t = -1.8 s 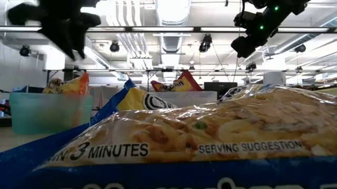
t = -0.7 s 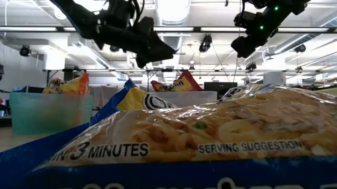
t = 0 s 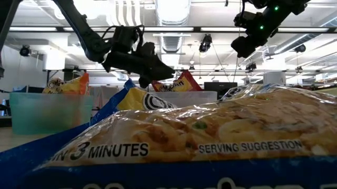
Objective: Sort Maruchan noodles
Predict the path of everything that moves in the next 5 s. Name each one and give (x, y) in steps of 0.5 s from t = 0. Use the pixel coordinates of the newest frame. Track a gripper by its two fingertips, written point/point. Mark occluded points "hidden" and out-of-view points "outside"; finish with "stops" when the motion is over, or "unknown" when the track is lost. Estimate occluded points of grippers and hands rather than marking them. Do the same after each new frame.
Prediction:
robot's left gripper: (173, 76)/(175, 73) (169, 75)/(170, 71) (170, 71)/(171, 67) (166, 84)/(167, 80) (163, 97)/(165, 92) (163, 100)/(165, 95) (161, 103)/(163, 97) (162, 102)/(165, 95) (159, 106)/(163, 100) (157, 110)/(161, 103) (157, 111)/(161, 104)
robot's right gripper: (239, 55)/(244, 51) (240, 55)/(243, 51) (228, 55)/(233, 55) (222, 55)/(227, 57) (210, 81)/(216, 85) (204, 89)/(208, 93) (206, 104)/(211, 109) (195, 109)/(199, 115) (191, 104)/(194, 110) (192, 107)/(196, 112) (190, 107)/(193, 112)

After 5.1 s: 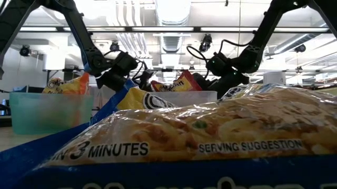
orange chicken ramen packet: hidden hidden hidden hidden hidden hidden hidden hidden hidden (159, 71) (129, 58)
robot's left gripper: (158, 111)/(162, 104) (166, 108)/(170, 102) (164, 109)/(168, 102) (160, 110)/(163, 100) (156, 114)/(162, 102) (161, 115)/(168, 104) (167, 108)/(171, 99) (168, 103)/(169, 102) (166, 93)/(166, 93) (159, 63)/(159, 63) (133, 44)/(133, 44)
robot's right gripper: (190, 107)/(193, 112) (188, 107)/(191, 112) (188, 108)/(191, 112) (188, 108)/(191, 112) (187, 108)/(190, 112) (184, 105)/(187, 110) (182, 104)/(184, 108) (187, 110)/(190, 114) (196, 97)/(198, 101) (203, 90)/(206, 93) (203, 88)/(206, 91)

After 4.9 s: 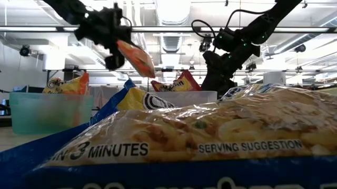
orange chicken ramen packet: (137, 59) (99, 53) (70, 50) (63, 58) (66, 74) (63, 75) (63, 78) (60, 80) (62, 82) (63, 83) (57, 81)
robot's left gripper: (137, 49)/(137, 49) (104, 39)/(104, 39) (66, 42)/(66, 42) (64, 39)/(64, 39) (62, 65)/(62, 65) (58, 70)/(58, 70) (60, 78)/(60, 77) (53, 86)/(50, 81) (57, 87)/(56, 83) (58, 90)/(59, 86) (63, 68)/(66, 60)

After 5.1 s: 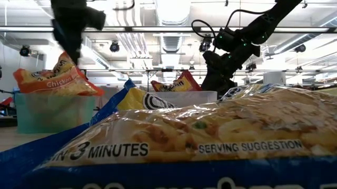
robot's left gripper: (76, 65)/(79, 58) (123, 78)/(128, 76) (148, 98)/(153, 95) (143, 110)/(151, 107) (144, 120)/(153, 114) (149, 124)/(159, 115) (152, 122)/(158, 116) (154, 119)/(154, 119) (157, 106)/(157, 106) (160, 96)/(160, 96) (161, 95)/(161, 95)
robot's right gripper: (203, 88)/(206, 91) (203, 88)/(206, 91) (203, 88)/(206, 91) (203, 88)/(206, 91) (203, 88)/(206, 91) (203, 87)/(205, 91) (203, 87)/(205, 91) (203, 87)/(205, 91) (202, 87)/(205, 90) (196, 79)/(198, 83) (196, 84)/(199, 88)

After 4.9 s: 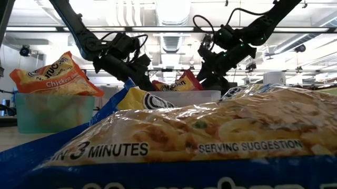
blue soy sauce ramen packet: hidden hidden hidden hidden hidden hidden hidden hidden hidden (222, 72) (246, 69)
robot's left gripper: (161, 95)/(161, 95) (161, 95)/(161, 95) (163, 93)/(163, 93) (164, 90)/(164, 90) (165, 88)/(165, 88) (167, 84)/(167, 84) (167, 88)/(167, 88) (168, 87)/(168, 86) (172, 78)/(173, 75) (172, 75)/(174, 70) (169, 79)/(172, 74)
robot's right gripper: (196, 82)/(199, 86) (193, 81)/(196, 85) (194, 79)/(197, 86) (193, 88)/(194, 93) (191, 94)/(191, 99) (186, 99)/(186, 103) (184, 99)/(184, 101) (184, 99)/(184, 100) (188, 95)/(189, 96) (212, 75)/(212, 76) (252, 52)/(251, 53)

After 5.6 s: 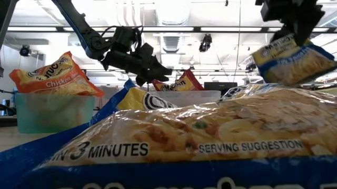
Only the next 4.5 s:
blue soy sauce ramen packet: (293, 61) (298, 80) (301, 94) (302, 93) (302, 99) stops
robot's left gripper: (169, 79)/(172, 74) (170, 78)/(172, 72) (170, 78)/(172, 73) (169, 79)/(172, 73) (164, 86)/(168, 82) (151, 104)/(157, 100) (145, 109)/(153, 103) (152, 118)/(159, 111) (153, 116)/(160, 108) (158, 120)/(165, 113)
robot's right gripper: (295, 45)/(293, 46) (298, 69)/(297, 70) (298, 84)/(298, 85) (288, 70)/(287, 76) (260, 58)/(262, 62) (220, 75)/(224, 79) (202, 92)/(206, 97) (197, 98)/(202, 103) (192, 101)/(197, 107) (188, 107)/(193, 113)

